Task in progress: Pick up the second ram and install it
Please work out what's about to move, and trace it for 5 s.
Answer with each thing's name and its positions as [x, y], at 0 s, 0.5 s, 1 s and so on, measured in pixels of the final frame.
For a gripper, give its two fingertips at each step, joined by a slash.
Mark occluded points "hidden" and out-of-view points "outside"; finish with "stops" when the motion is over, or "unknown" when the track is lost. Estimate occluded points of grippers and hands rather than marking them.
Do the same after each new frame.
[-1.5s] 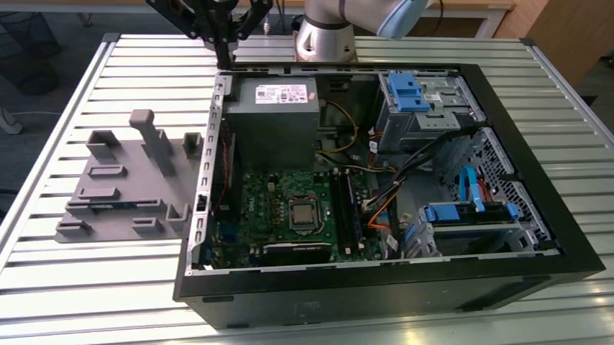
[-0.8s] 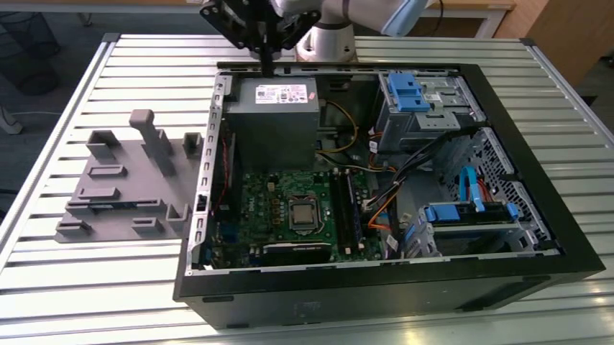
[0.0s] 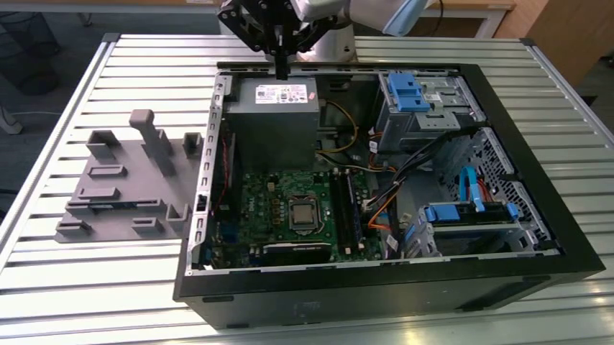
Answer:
gripper: [281, 77]/[281, 77] [281, 77]/[281, 77] [281, 77]/[281, 77] [277, 77]/[277, 77] [267, 77]/[267, 77] [259, 78]/[258, 78] [250, 78]/[249, 78] [239, 78]/[239, 78] [219, 78]/[218, 78] [205, 78]/[205, 78] [200, 78]/[200, 78]

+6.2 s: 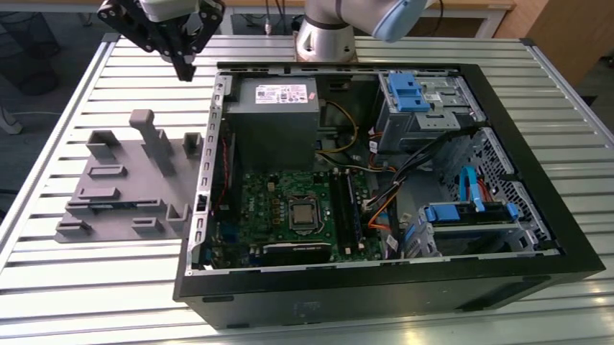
gripper: [187, 78]/[187, 78] [177, 79]/[177, 78] [164, 79]/[164, 79] [148, 79]/[148, 79] [131, 79]/[130, 79] [118, 81]/[118, 81] [113, 86]/[112, 86] [102, 89]/[102, 89] [92, 90]/[92, 90] stops

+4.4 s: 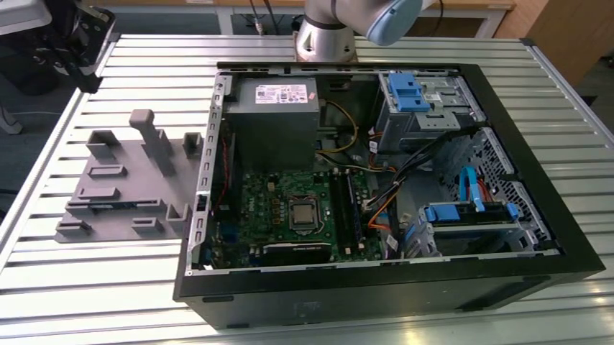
gripper: [92, 90]/[91, 90] [92, 90]/[91, 90] [91, 90]/[91, 90] [91, 90]/[90, 90] [86, 91]/[85, 91] [80, 93]/[80, 93] stops

